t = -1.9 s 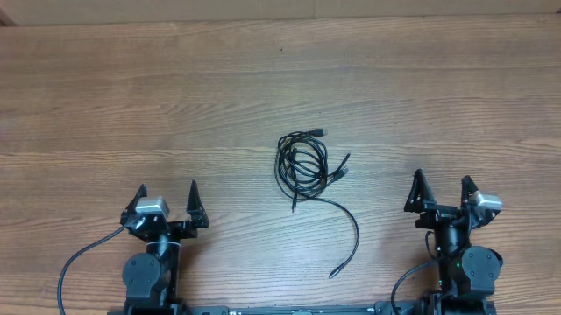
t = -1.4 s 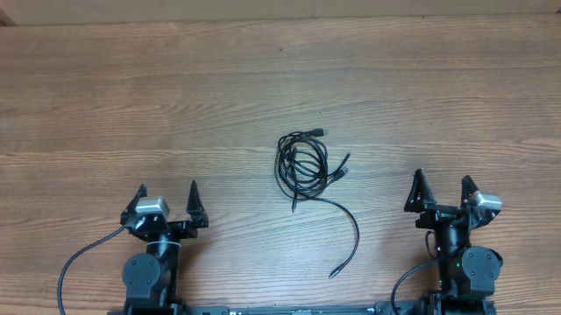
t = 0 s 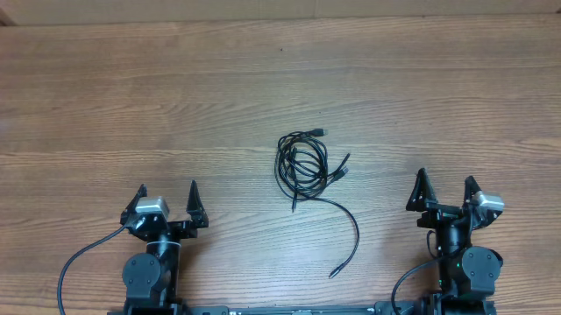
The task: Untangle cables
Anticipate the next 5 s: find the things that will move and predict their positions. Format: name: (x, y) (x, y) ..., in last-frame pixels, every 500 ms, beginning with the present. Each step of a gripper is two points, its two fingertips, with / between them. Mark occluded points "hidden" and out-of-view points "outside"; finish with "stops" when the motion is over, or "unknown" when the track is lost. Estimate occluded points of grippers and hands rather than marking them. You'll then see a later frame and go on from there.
robot's left gripper: (147, 186)/(193, 183) (147, 186)/(193, 183) (147, 186)/(193, 183) (147, 186)/(193, 183) (147, 186)/(193, 183) (147, 186)/(193, 183) (144, 183)/(191, 179) (92, 214)/(160, 216) outside/(82, 209) outside/(86, 52) (180, 19)/(251, 64)
robot's right gripper: (423, 171)/(467, 177) (423, 171)/(467, 177) (415, 178)/(463, 170) (498, 201)/outside (494, 37)/outside (437, 49)/(490, 58) (439, 55)/(493, 63) (435, 56)/(488, 64) (431, 56)/(483, 64) (432, 56)/(484, 64) (434, 56)/(487, 64)

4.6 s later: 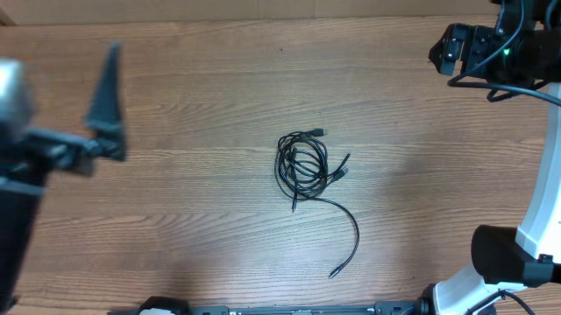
robot's left gripper: outside/(121, 45) (188, 30)/(253, 73) (228, 79)/(267, 122) (202, 87)/(255, 106) (184, 107)/(236, 117) (177, 128)/(226, 130) (174, 129)/(223, 128) (173, 131)/(222, 131) stops
robot's right gripper: (433, 56)/(486, 64) (434, 56)/(487, 64) (429, 58)/(480, 67) (413, 92)/(460, 102) (379, 103)/(424, 106) (334, 148)/(374, 136) (318, 172)/(351, 156) (297, 182)/(326, 160) (293, 177)/(321, 158) (299, 178)/(317, 168) (307, 171)/(307, 171)

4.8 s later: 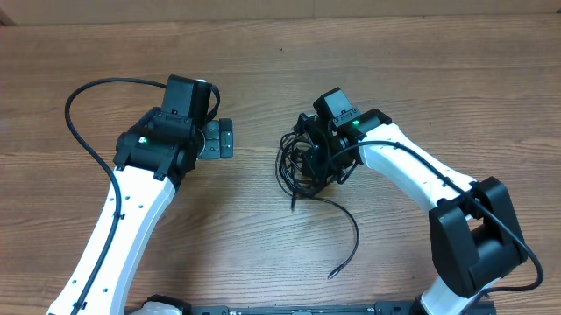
long black cable: (309, 179) (311, 175) (314, 159) (317, 132) (334, 119) (353, 114) (352, 115) (352, 116) (352, 116) (331, 101) (293, 101)
black USB cable: (305, 164) (309, 164) (315, 159) (317, 151) (332, 155) (349, 163) (348, 166) (349, 167) (348, 168) (289, 147) (214, 147)
short black cable: (303, 168) (308, 167) (314, 162) (315, 153) (331, 156) (349, 165) (348, 167) (349, 169) (348, 170) (292, 149) (229, 155)
robot's left gripper: (173, 135)/(221, 135) (173, 134)/(221, 134) (174, 134)/(223, 134) (177, 141)/(225, 140) (206, 138)/(250, 139) (277, 143)/(310, 151) (314, 155)/(342, 165) (326, 159)/(329, 160) (319, 161)/(319, 161) (221, 125)/(221, 125) (75, 127)/(75, 127)
robot's right gripper: (306, 171)/(307, 170) (310, 173)/(310, 173) (310, 111)/(310, 111) (326, 49)/(326, 49) (378, 9)/(378, 9) (378, 18)/(378, 18) (379, 22)/(379, 22) (379, 24)/(379, 24) (380, 29)/(380, 29) (397, 27)/(397, 27) (404, 24)/(404, 24)

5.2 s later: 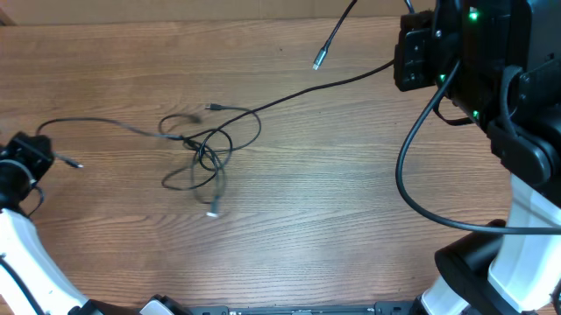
long black cable: (280, 101) (286, 98) (293, 100) (305, 110) (317, 120) (320, 123) (320, 123) (320, 123) (317, 120) (309, 101) (305, 92)
black USB cable: (188, 147) (192, 151) (204, 155) (232, 159) (260, 163) (267, 164) (267, 164) (267, 164) (264, 160) (253, 134) (216, 120)
short black cable: (209, 157) (210, 161) (218, 165) (242, 168) (265, 171) (272, 171) (272, 171) (272, 171) (269, 167) (263, 142) (241, 129)
robot's left gripper: (45, 140)/(45, 140) outside outside/(1, 124) outside/(13, 119) (131, 125)/(167, 113) (198, 146)/(237, 161) (207, 156)/(243, 177) (217, 163)/(240, 177) (228, 168)/(228, 168) (224, 120)/(224, 120) (152, 77)/(152, 77)
robot's right gripper: (408, 23)/(408, 23) (447, 13)/(447, 13) (451, 12)/(451, 12) (450, 12)/(450, 12) (448, 13)/(448, 13) (444, 16)/(444, 16) (443, 17)/(443, 17) (442, 17)/(442, 17) (442, 17)/(442, 17) (442, 17)/(442, 17) (489, 10)/(489, 10)

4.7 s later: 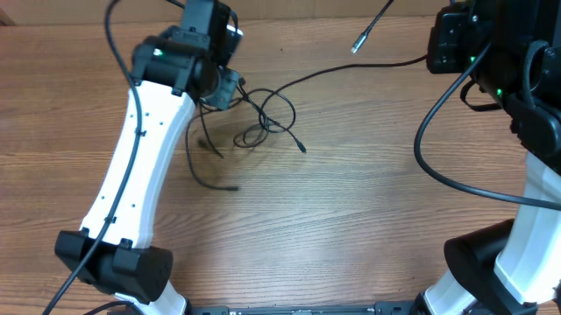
long black cable: (302, 86) (308, 97) (313, 109) (317, 114) (326, 116) (332, 121) (333, 124) (333, 124) (333, 121) (345, 127) (366, 137)
black USB cable: (244, 112) (191, 127) (139, 143) (124, 143) (165, 138) (196, 132) (203, 127) stops
short black cable: (259, 121) (225, 137) (191, 153) (182, 156) (203, 155) (218, 156) stops
robot's left gripper: (210, 86)/(210, 86) (98, 86)/(99, 86) (11, 117)/(11, 117) (10, 116)/(10, 116) (92, 82)/(93, 81) (176, 74)/(179, 74) (136, 130)/(146, 128) (157, 132)/(199, 125) (208, 127)/(250, 134) (200, 152)/(241, 159) (200, 151)/(241, 158)
robot's right gripper: (447, 16)/(447, 16) (546, 10)/(546, 10) outside outside outside outside outside outside outside outside outside

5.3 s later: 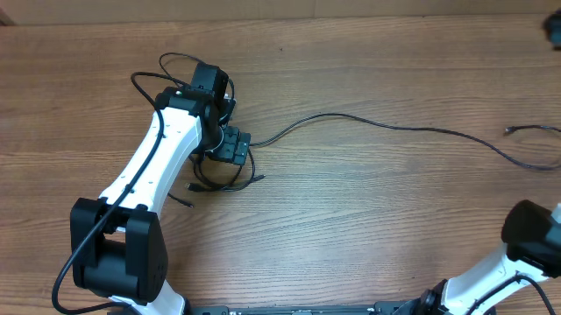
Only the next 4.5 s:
long black cable: (368, 138) (368, 138) (368, 138) (368, 138) (368, 138) (368, 138) (368, 138) (368, 138) (376, 127) (384, 116)
robot's left gripper: (201, 150)/(242, 157) (198, 150)/(239, 156) (191, 153)/(233, 160) (189, 155)/(231, 162) (189, 155)/(231, 162) (189, 155)/(231, 162) (189, 156)/(231, 163) stops
robot's right gripper: (540, 22)/outside (413, 40)/(453, 64) (328, 77)/(357, 105) (281, 107)/(307, 138) (278, 120)/(302, 151) (281, 125)/(298, 148) (277, 121)/(295, 145) (280, 128)/(288, 138) (283, 131)/(283, 131) (301, 72)/(301, 72)

